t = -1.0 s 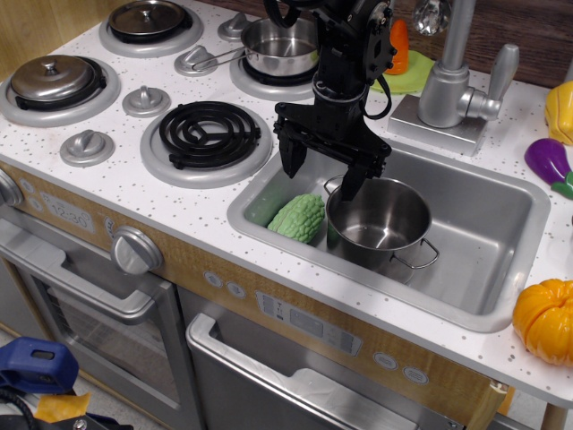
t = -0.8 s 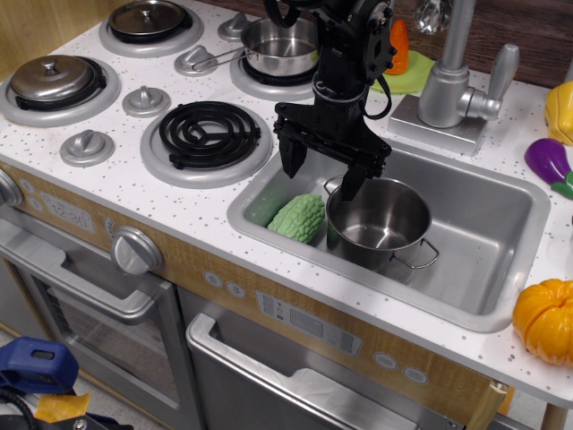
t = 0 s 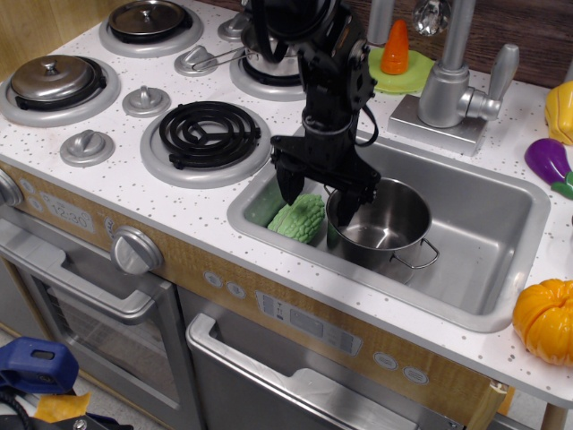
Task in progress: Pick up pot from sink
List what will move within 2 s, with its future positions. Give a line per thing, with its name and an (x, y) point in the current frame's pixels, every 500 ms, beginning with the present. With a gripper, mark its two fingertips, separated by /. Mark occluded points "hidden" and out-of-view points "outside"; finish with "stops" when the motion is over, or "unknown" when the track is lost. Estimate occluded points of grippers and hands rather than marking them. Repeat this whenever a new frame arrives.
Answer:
steel two-handled pot: (378, 228) (374, 227) (360, 226) (374, 232) (377, 199)
black robot gripper: (289, 203)/(342, 226) (287, 218)/(332, 235) (295, 225)/(312, 235) (318, 224)/(329, 227) (321, 182)/(333, 186)

